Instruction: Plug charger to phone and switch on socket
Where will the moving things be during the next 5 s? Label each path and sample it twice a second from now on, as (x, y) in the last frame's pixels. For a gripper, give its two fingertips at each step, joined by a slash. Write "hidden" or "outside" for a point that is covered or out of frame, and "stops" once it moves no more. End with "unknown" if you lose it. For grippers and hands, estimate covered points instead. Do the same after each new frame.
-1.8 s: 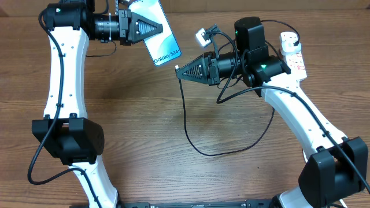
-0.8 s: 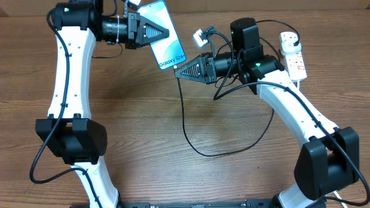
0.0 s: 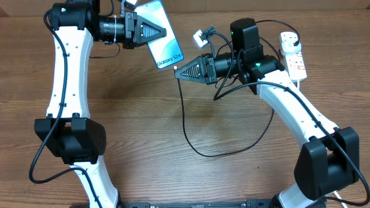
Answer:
blue Galaxy S24+ phone: (159, 34) (161, 35) (162, 36) (164, 36) (163, 38) (162, 39) (163, 40) (164, 40) (165, 41) stops
black charger cable plug: (176, 72) (177, 72) (177, 73) (177, 73) (176, 74) (175, 75) (176, 76) (176, 77) (177, 78) (177, 80) (178, 81)
robot's left gripper: (164, 32)/(164, 32) (171, 35)/(171, 35) (170, 35)/(170, 35) (169, 35)/(169, 35) (169, 35)/(169, 35) (168, 36)/(168, 36) (167, 38)/(167, 38) (171, 39)/(171, 39) (171, 41)/(171, 41) (172, 43)/(172, 43) (172, 46)/(172, 46)

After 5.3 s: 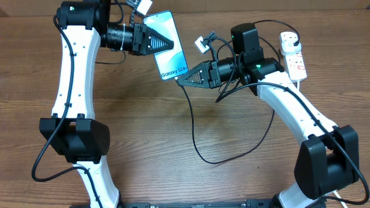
blue Galaxy S24+ phone: (166, 45) (167, 43) (167, 42) (168, 40) (170, 43) (173, 47) (169, 47) (156, 41) stops
black charger cable plug: (179, 81) (180, 80) (180, 78) (181, 76) (183, 77) (187, 79) (190, 84) (192, 92) (197, 93) (205, 95) (207, 94)
robot's left gripper: (173, 46)/(173, 46) (174, 43)/(174, 43) (174, 43)/(174, 43) (173, 41)/(173, 41) (174, 43)/(175, 43) (176, 48)/(176, 48) (172, 44)/(172, 44) (160, 40)/(160, 40) stops
robot's right gripper: (181, 80)/(181, 80) (182, 78)/(182, 78) (182, 77)/(182, 77) (181, 74)/(181, 74) (182, 75)/(182, 75) (186, 79)/(186, 79) (190, 78)/(190, 78) (193, 93)/(193, 93) (188, 95)/(199, 96) (197, 92)/(209, 94) (188, 92)/(205, 92)

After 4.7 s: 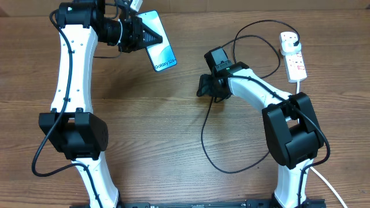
blue Galaxy S24+ phone: (156, 41) (156, 41) (156, 41) (156, 41) (157, 42) (157, 43) (157, 39) (146, 27) (146, 25) (148, 26) (152, 29)
black charger cable plug: (213, 93) (202, 95) (211, 99) (218, 101) (214, 101) (199, 98) (180, 94) (168, 81) (170, 72) (169, 67) (166, 68)
robot's left gripper: (160, 40)/(160, 40) (160, 40)/(160, 40) (160, 40)/(160, 40) (160, 40)/(160, 40) (160, 41)/(160, 41) (160, 41)/(160, 41) (160, 37)/(160, 37) (151, 25)/(151, 25) (151, 19)/(151, 19) (152, 25)/(152, 25) (158, 28)/(158, 28)
robot's right gripper: (202, 90)/(217, 92) (188, 96)/(206, 94) (209, 97)/(229, 94) (211, 104)/(229, 104) (207, 98)/(218, 101) (209, 99)/(209, 99) (183, 102)/(183, 102) (172, 91)/(172, 91) (173, 80)/(173, 80) (173, 77)/(173, 77) (170, 80)/(170, 80)

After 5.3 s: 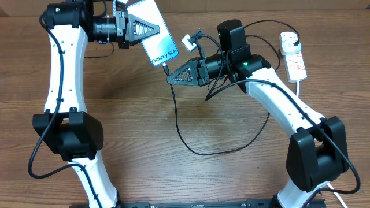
black charger cable plug: (166, 69) (167, 69) (168, 69) (169, 68) (170, 69) (170, 69) (171, 70) stops

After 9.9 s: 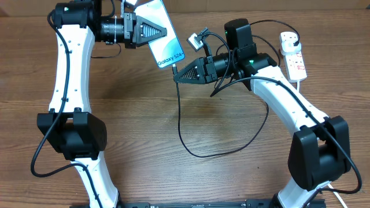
blue Galaxy S24+ phone: (160, 33) (161, 34) (161, 34) (159, 37) (161, 44) (165, 54) (165, 69) (164, 82) (163, 86) (165, 91) (166, 93)
black charger cable plug: (175, 69) (175, 69) (175, 70) (174, 71) (173, 77) (172, 87) (169, 100) (166, 110) (166, 112) (169, 116) (168, 117)
robot's left gripper: (166, 32)/(166, 32) (167, 33)/(167, 33) (167, 34)/(167, 34) (166, 37)/(166, 36) (167, 38)/(167, 38) (176, 52)/(176, 52) (170, 72)/(170, 72) (166, 85)/(166, 85) (165, 86)/(165, 86) (164, 92)/(167, 91) (162, 92)/(166, 91)
robot's right gripper: (176, 79)/(176, 79) (176, 80)/(176, 80) (176, 79)/(176, 79) (176, 79)/(176, 79) (176, 78)/(176, 78) (188, 65)/(188, 65) (197, 65)/(202, 68) (201, 68)/(214, 72) (190, 75)/(205, 76) stops

